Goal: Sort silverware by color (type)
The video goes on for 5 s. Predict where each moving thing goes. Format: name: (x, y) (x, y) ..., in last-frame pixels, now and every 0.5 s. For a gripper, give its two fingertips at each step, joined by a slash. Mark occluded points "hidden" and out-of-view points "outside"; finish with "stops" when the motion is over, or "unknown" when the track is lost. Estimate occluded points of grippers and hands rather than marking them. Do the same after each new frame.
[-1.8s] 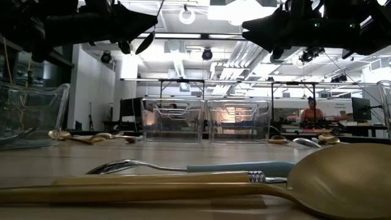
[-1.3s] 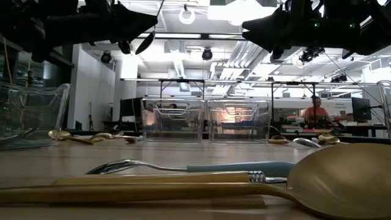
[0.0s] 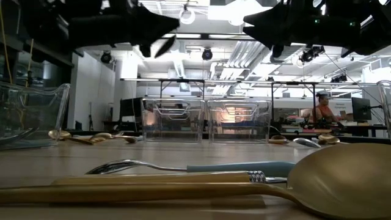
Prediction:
blue-handled silver spoon: (169, 26) (165, 17) (114, 9) hidden hidden hidden (4, 65) (4, 65) (4, 65) (4, 70) (4, 80)
robot's left gripper: (180, 23)/(180, 23) (177, 18)/(177, 18) (106, 10)/(106, 10) outside outside outside outside outside outside outside outside
robot's right gripper: (243, 20)/(242, 29) (242, 28)/(241, 36) stops

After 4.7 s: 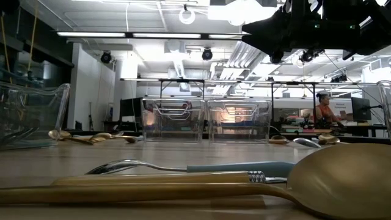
blue-handled silver spoon: (4, 71) (4, 85) (5, 112) (5, 116) (5, 119) (6, 125) (9, 134) (11, 141) stops

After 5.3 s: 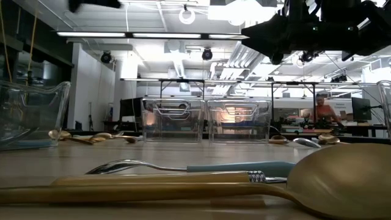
wooden-handled silver spoon: (296, 142) (296, 142) (296, 142) (296, 142) (296, 142) (296, 142) (296, 142) (296, 142) (300, 142) (304, 142) (309, 142)
robot's left gripper: (123, 6)/outside (168, 11)/(168, 5) (153, 18)/(151, 11) (148, 24)/(147, 18) stops
robot's right gripper: (241, 34)/(241, 42) (241, 39)/(241, 46) (241, 39)/(241, 46) (241, 34)/(243, 41) (241, 35)/(243, 41) (250, 64)/(256, 67) (283, 86)/(291, 89) (295, 121)/(302, 121) (290, 136)/(296, 136) (311, 147)/(316, 146) (317, 143)/(323, 143)

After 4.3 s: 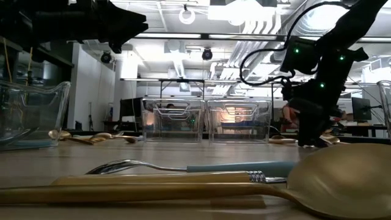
wooden-handled silver spoon: (302, 142) (307, 142) (312, 142) (312, 142) (312, 142) (313, 142) (315, 141) (313, 124) (287, 86) (259, 45) (255, 27)
robot's right gripper: (301, 146)/(307, 145) (322, 148)/(329, 148) (304, 138)/(311, 138) (311, 142)/(318, 141) (313, 147)/(321, 146) (319, 148)/(320, 148) (319, 148)/(320, 147) (319, 130)/(319, 130) (279, 91)/(280, 91) (254, 36)/(254, 36) (252, 30)/(252, 31)

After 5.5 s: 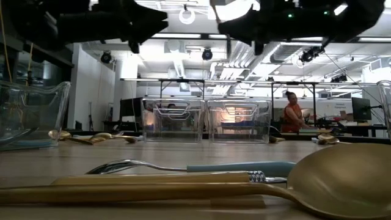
wooden-handled silver spoon: (221, 25) (197, 34) (196, 28) (195, 29) (193, 32) (192, 34) (180, 36) (166, 37) (162, 36) (164, 33) (165, 39)
robot's left gripper: (169, 23)/(168, 16) (188, 17)/(188, 9) (188, 15)/(188, 7) (189, 10)/(188, 2) (189, 10)/(188, 2) (189, 10)/(189, 8) (179, 21)/(179, 19) (159, 20)/(159, 18) (160, 20)/(160, 18) (162, 12)/(162, 9) (162, 19)/(163, 17)
robot's right gripper: (218, 29)/(218, 29) (195, 37)/(195, 38) (194, 31)/(194, 31) (193, 31)/(193, 31) (190, 35)/(190, 36) (190, 35)/(190, 37) (205, 38)/(207, 42) (228, 37)/(230, 39) (248, 51)/(251, 51) (274, 19)/(270, 28) (273, 21)/(269, 29)

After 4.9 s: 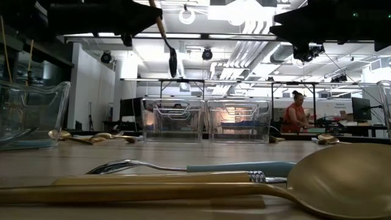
wooden-handled silver spoon: (164, 35) (171, 52) (179, 78) (176, 115) (172, 126) (170, 131) (170, 136) stops
robot's left gripper: (162, 16)/(162, 14) (177, 34)/(179, 33) (186, 74)/(188, 73) (181, 107)/(183, 107) (177, 124)/(180, 123) (177, 129)/(181, 128) (177, 127)/(181, 127) (180, 59)/(183, 57) (159, 22)/(159, 21) (152, 29)/(152, 29) (152, 29)/(152, 29)
robot's right gripper: (273, 20)/(269, 29) (271, 24)/(268, 31) (270, 25)/(268, 33) (270, 25)/(268, 33) (270, 26)/(268, 34) (270, 27)/(268, 35) (270, 27)/(268, 35) (269, 30)/(267, 38) (269, 26)/(267, 33) stops

